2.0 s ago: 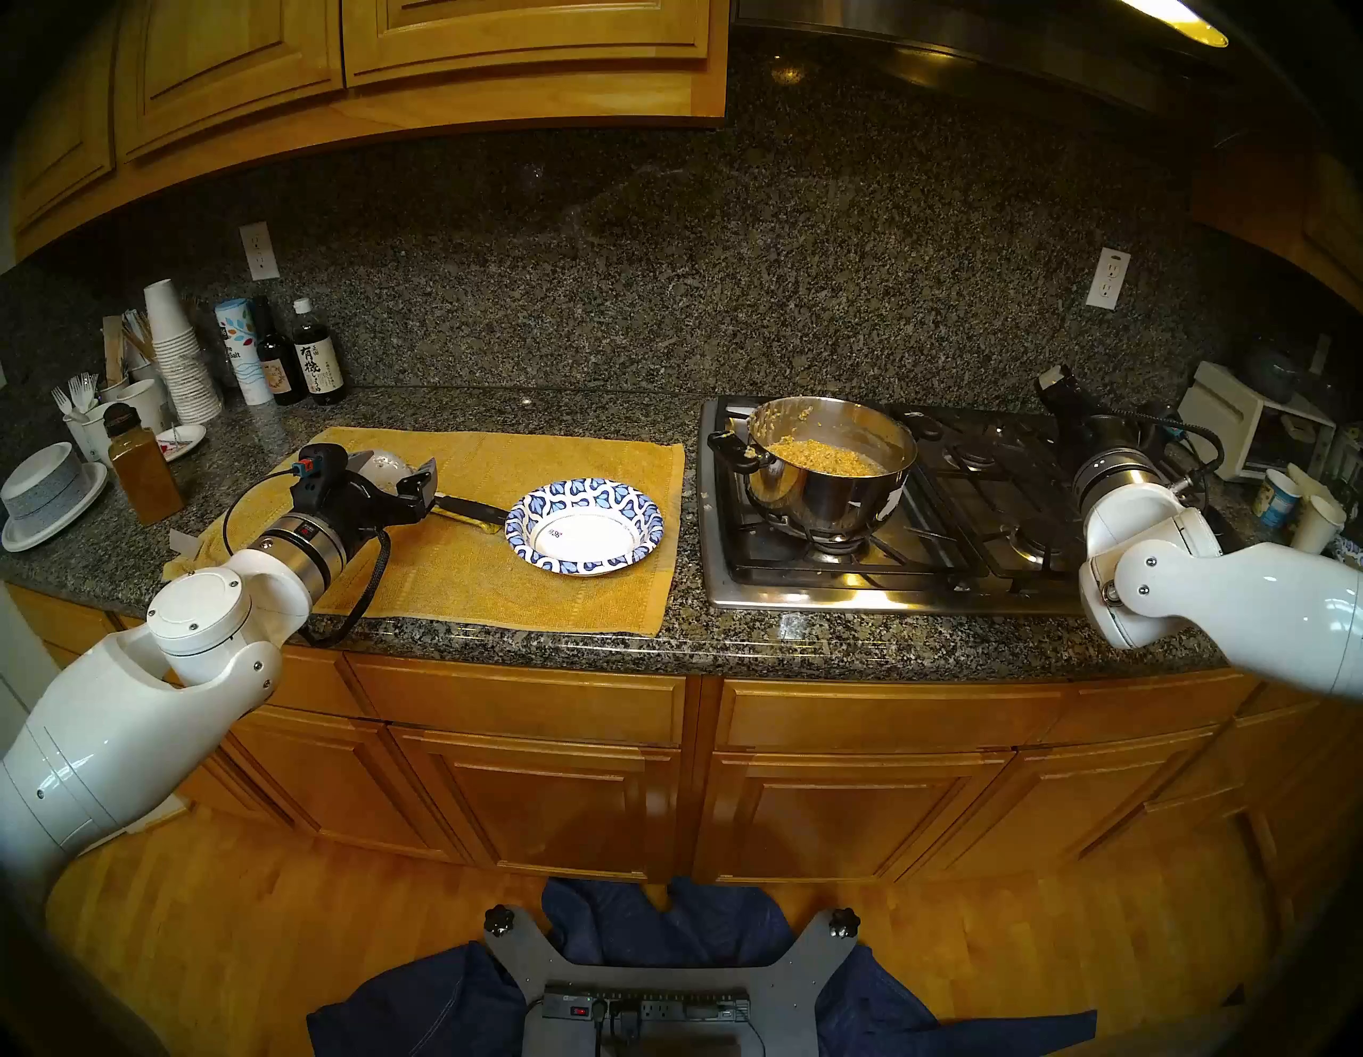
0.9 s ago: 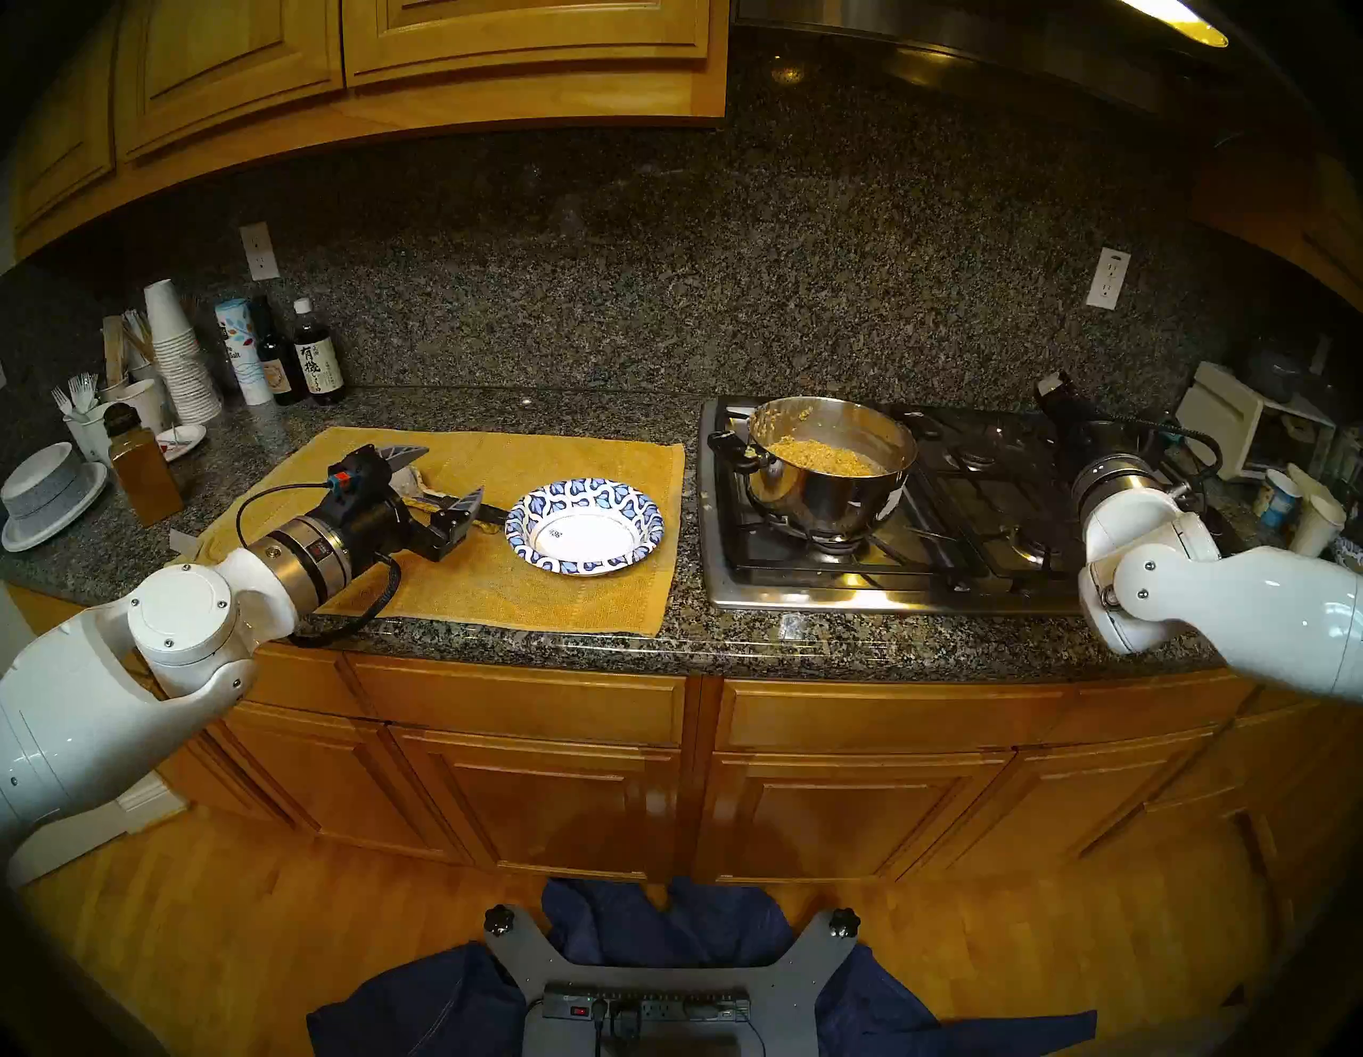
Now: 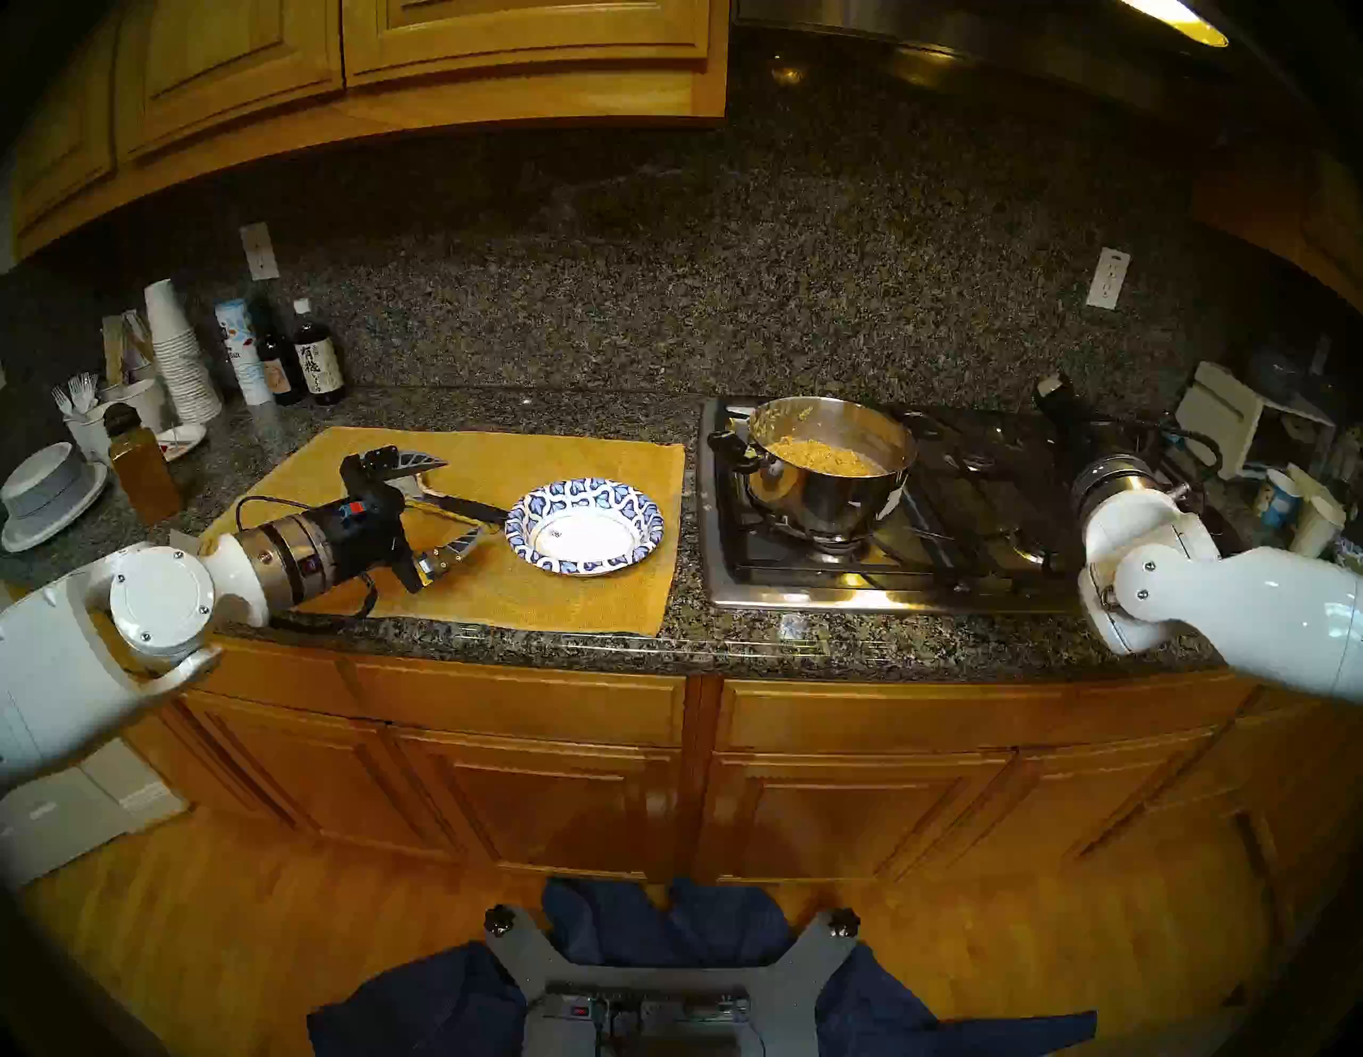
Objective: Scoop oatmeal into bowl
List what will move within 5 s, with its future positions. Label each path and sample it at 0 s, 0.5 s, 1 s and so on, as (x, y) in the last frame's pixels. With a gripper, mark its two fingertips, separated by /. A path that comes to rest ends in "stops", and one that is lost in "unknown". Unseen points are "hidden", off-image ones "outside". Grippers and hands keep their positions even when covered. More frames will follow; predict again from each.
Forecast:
robot's left gripper: (422, 473)/(460, 535) (428, 479)/(458, 546) (447, 487)/(469, 556) (453, 481)/(475, 546) (466, 478)/(485, 543) (463, 467)/(480, 535) (462, 460)/(480, 526) (461, 463)/(478, 528) (467, 458)/(486, 521) stops

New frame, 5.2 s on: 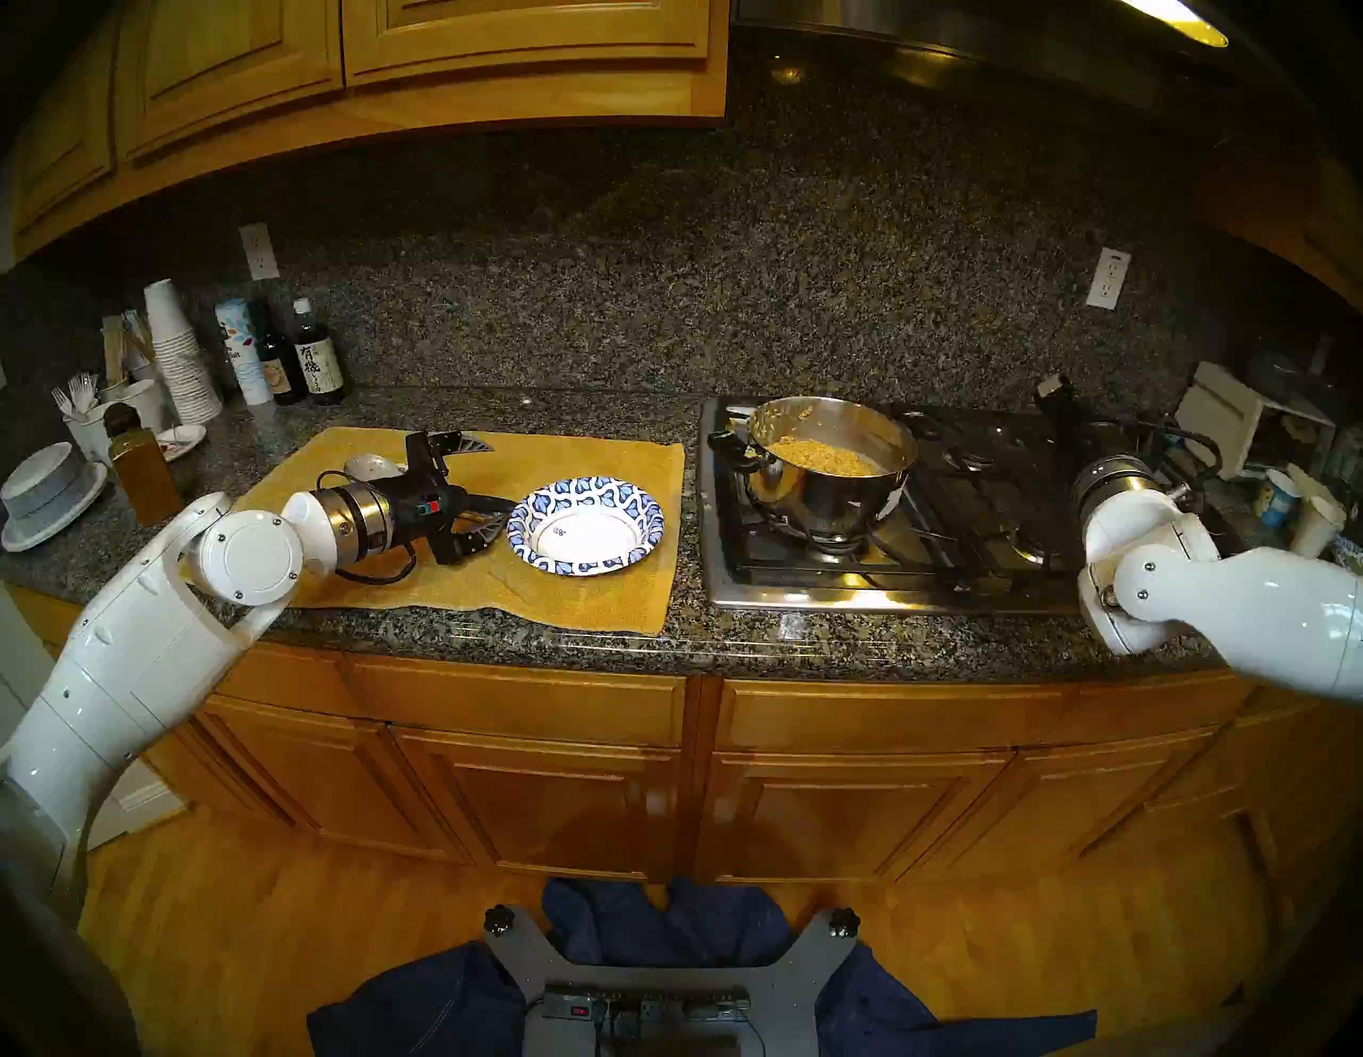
robot's left gripper: (468, 451)/(484, 516) (473, 458)/(487, 520) (472, 452)/(487, 514) (466, 451)/(479, 514) (468, 442)/(482, 505) (477, 453)/(485, 492) (477, 474)/(478, 477) (477, 471)/(478, 473) (480, 460)/(481, 462) (462, 437)/(482, 499) (465, 437)/(488, 497)

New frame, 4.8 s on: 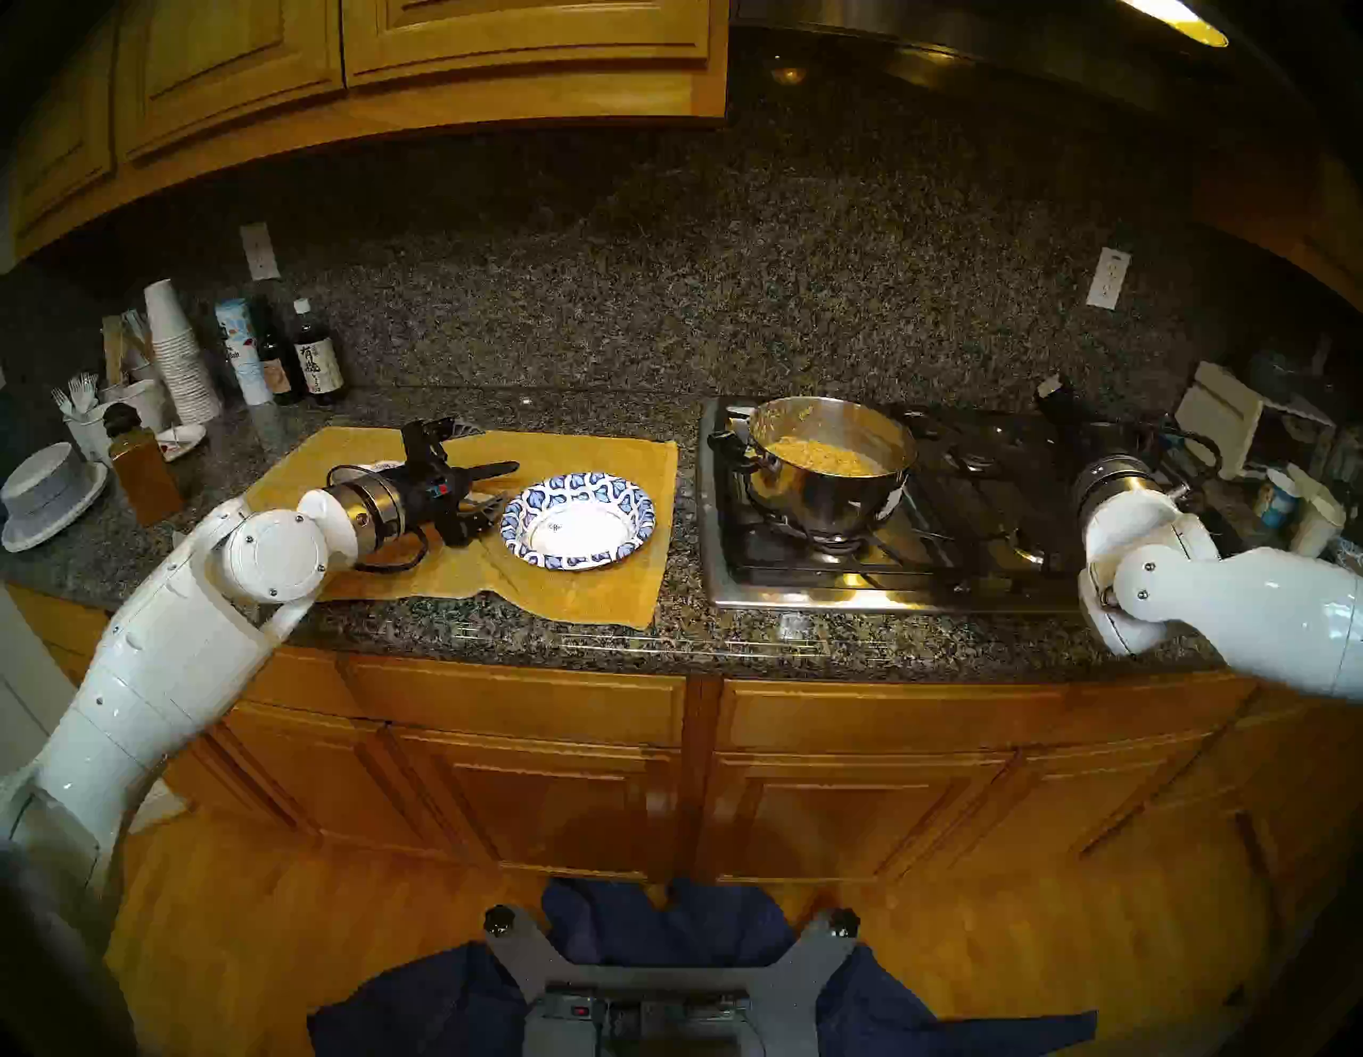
metal ladle with black handle: (426, 473) (426, 473) (426, 472) (424, 470) (422, 468) (422, 467) (422, 462) (422, 445) (430, 425) (471, 401) (548, 370)
robot's left gripper: (463, 437)/(485, 498) (471, 434)/(493, 494) (477, 434)/(498, 492) (478, 433)/(498, 492) (474, 441)/(489, 486) (474, 457)/(480, 474) (478, 463)/(479, 466) (477, 436)/(478, 438) (477, 413)/(478, 415) (506, 386)/(507, 388) (592, 340)/(593, 342)

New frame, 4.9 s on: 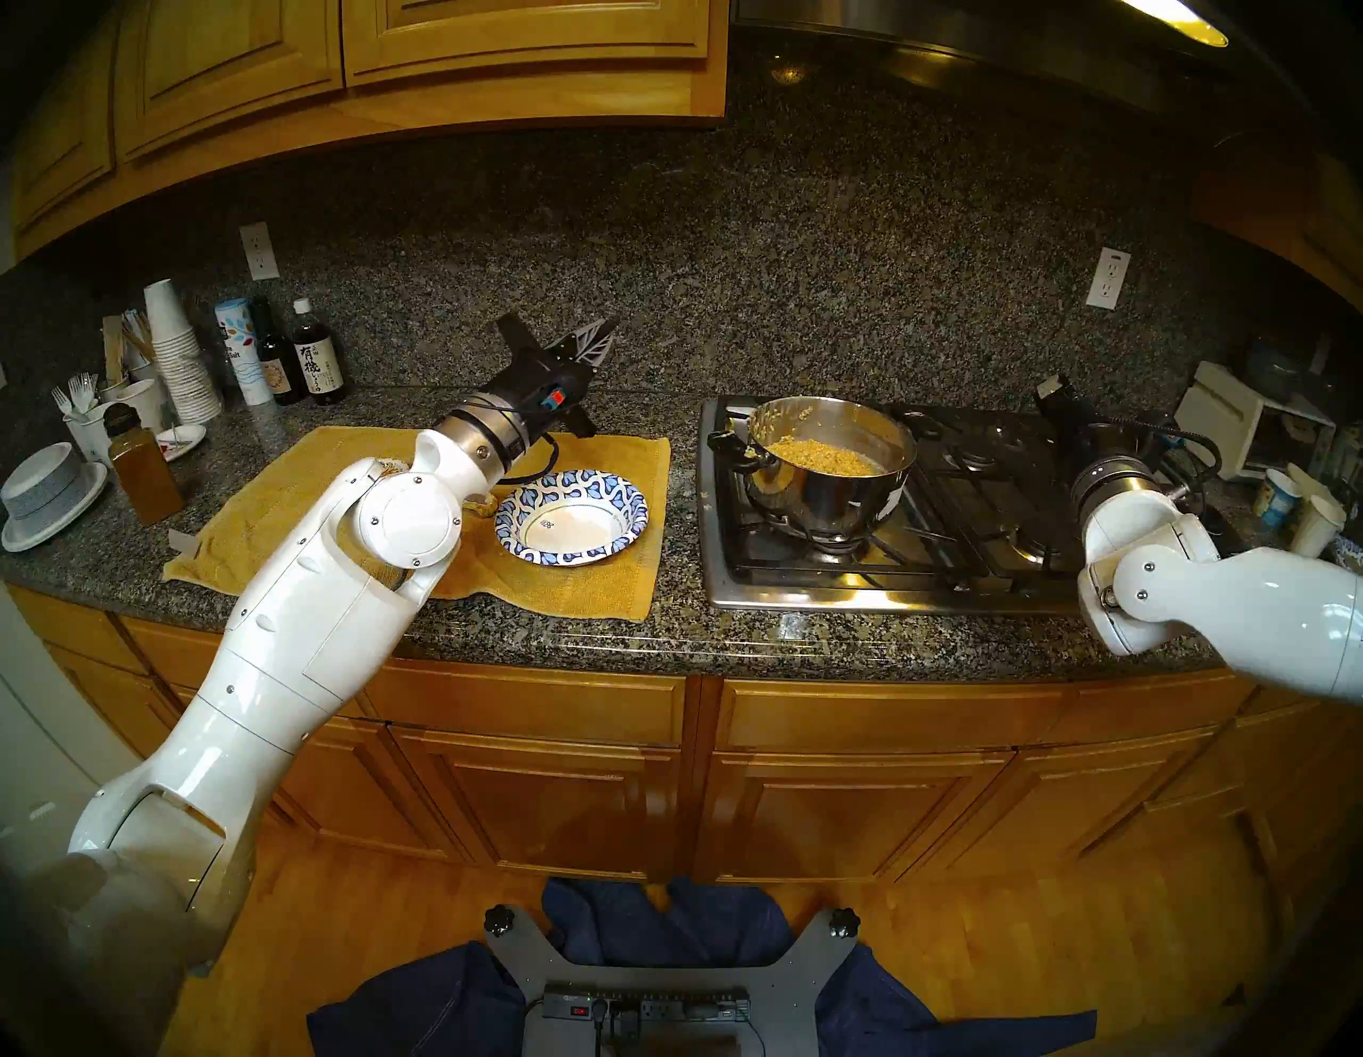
metal ladle with black handle: (528, 375) (626, 351) (700, 332) (753, 326) (801, 333) (841, 355) (860, 395) (869, 427) (873, 440) (876, 448) (877, 453)
robot's left gripper: (572, 349)/(574, 351) (681, 310)/(683, 313) (758, 280)/(760, 283) (814, 256)/(816, 258) (850, 254)/(852, 256) (884, 260)/(886, 262) (895, 326)/(897, 328) (903, 375)/(905, 376) (928, 400)/(929, 402) (928, 404)/(940, 417) (913, 382)/(962, 432)

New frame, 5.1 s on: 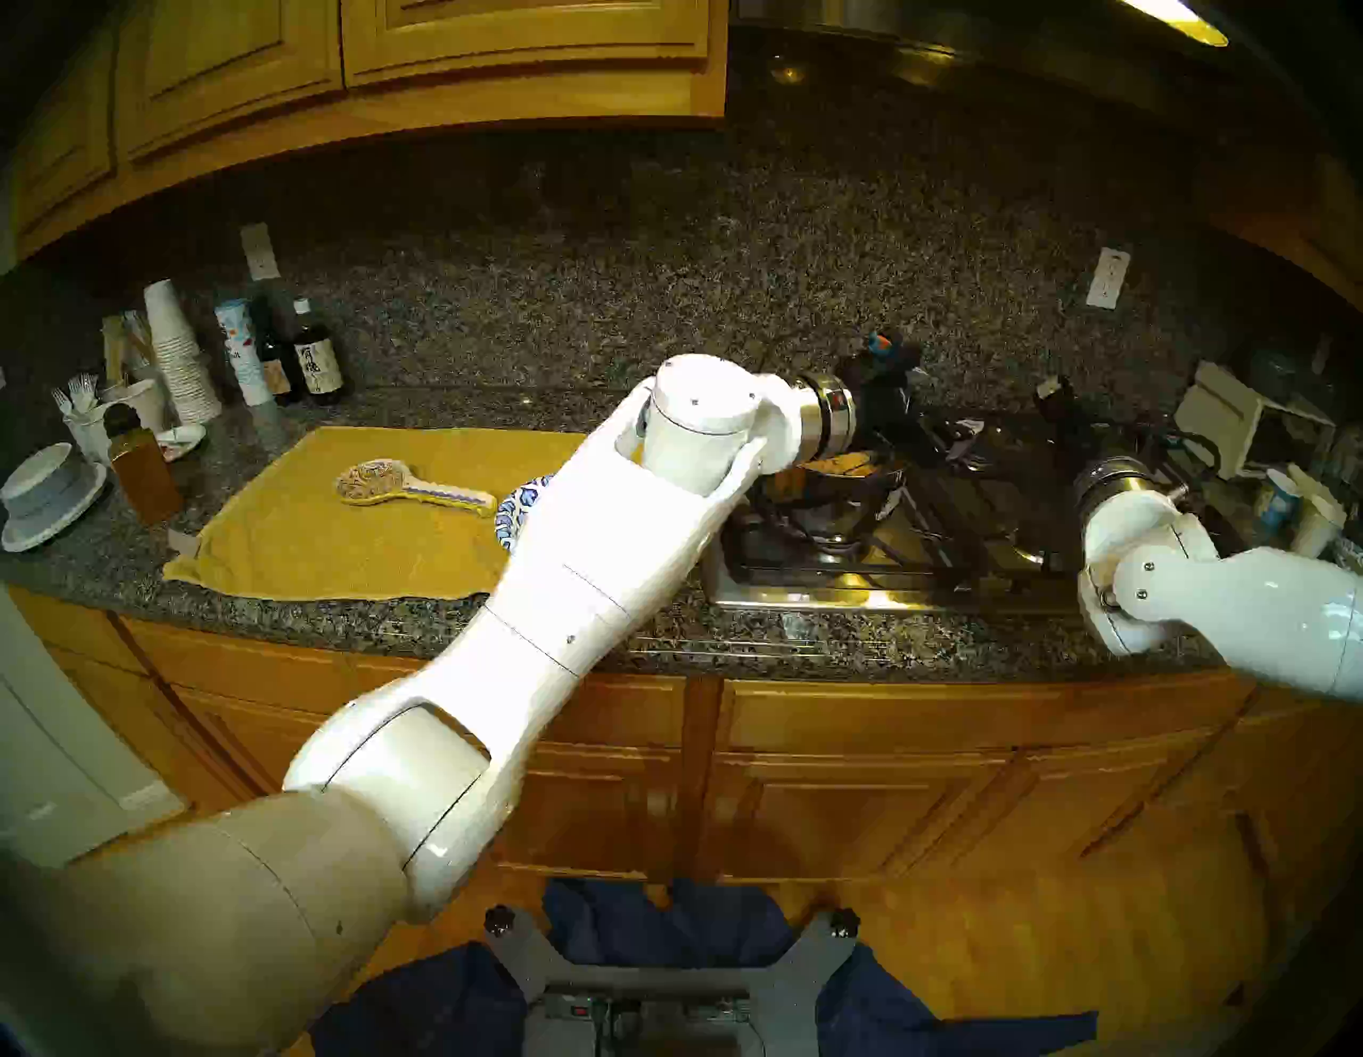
robot's left gripper: (913, 369)/(964, 418) (882, 263)/(942, 305) (659, 192)/(721, 217) (430, 266)/(491, 278) (303, 330)/(365, 334) stops
robot's right gripper: (1097, 448)/(1063, 396) (1097, 449)/(1063, 396) (1097, 449)/(1063, 397) (1097, 450)/(1062, 398) (1100, 448)/(1066, 395) (1176, 417)/(1151, 355) (1098, 417)/(1070, 352) (1020, 409)/(986, 347) (1025, 422)/(986, 361) (1008, 434)/(966, 376) (992, 448)/(949, 392)

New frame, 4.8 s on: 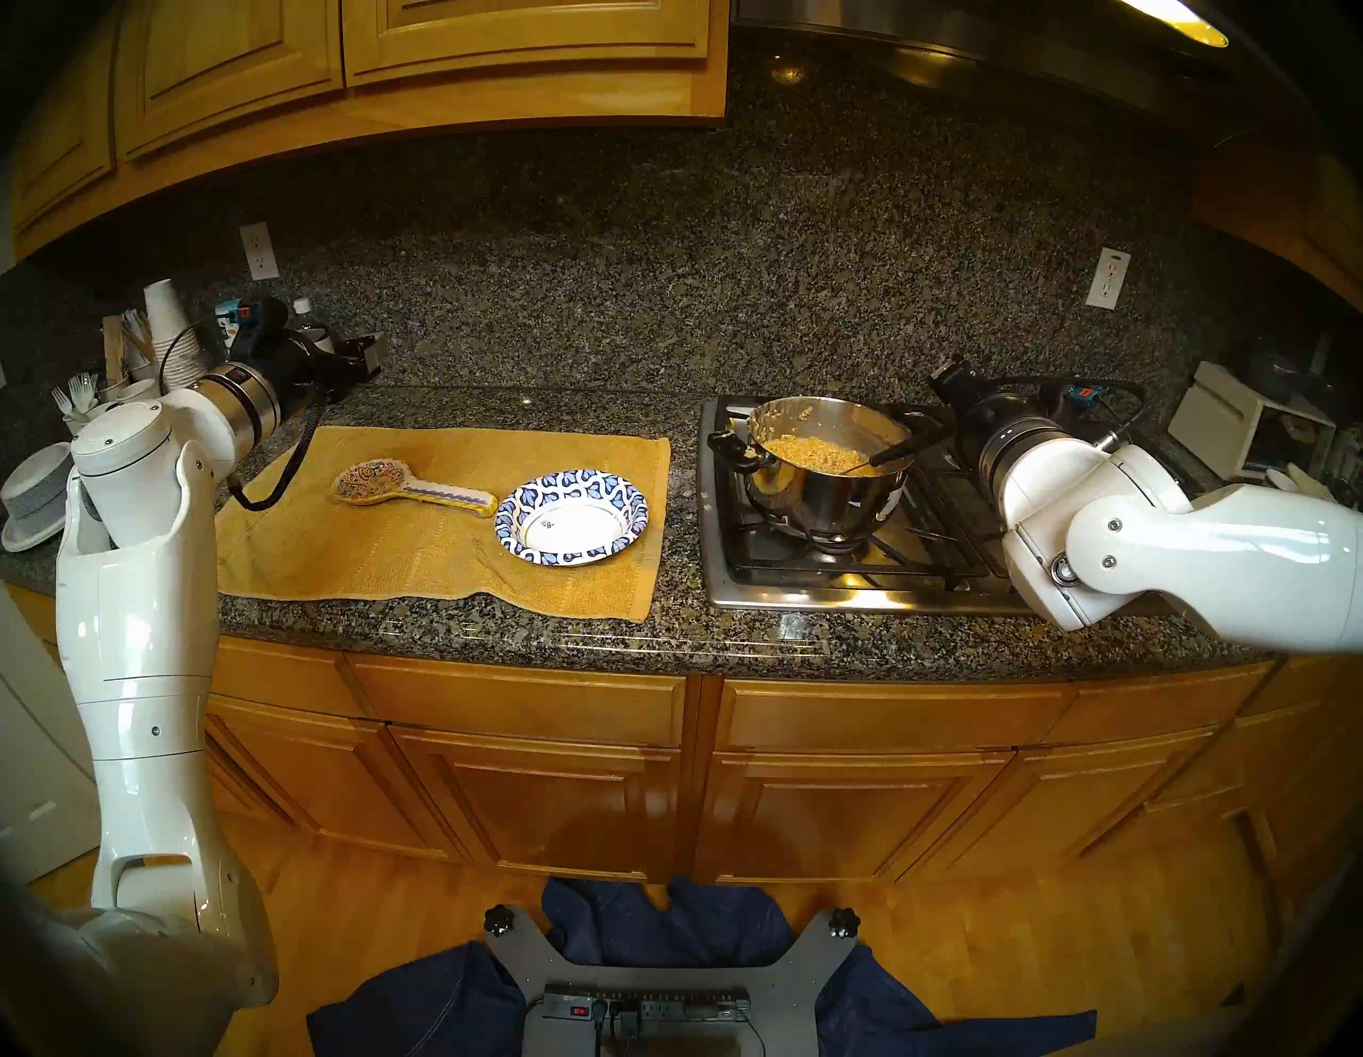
metal ladle with black handle: (877, 454) (877, 454) (877, 454) (877, 454) (877, 453) (883, 439) (898, 417) (912, 394) (892, 389) (855, 409) (840, 423)
robot's right gripper: (998, 439)/(956, 382) (982, 458)/(939, 403) (977, 462)/(932, 409) (957, 454)/(940, 434) (948, 442)/(945, 438) (948, 399)/(946, 398) (957, 355)/(955, 354) (977, 317)/(975, 317) (937, 302)/(935, 303) (875, 353)/(873, 354) (856, 367)/(854, 367)

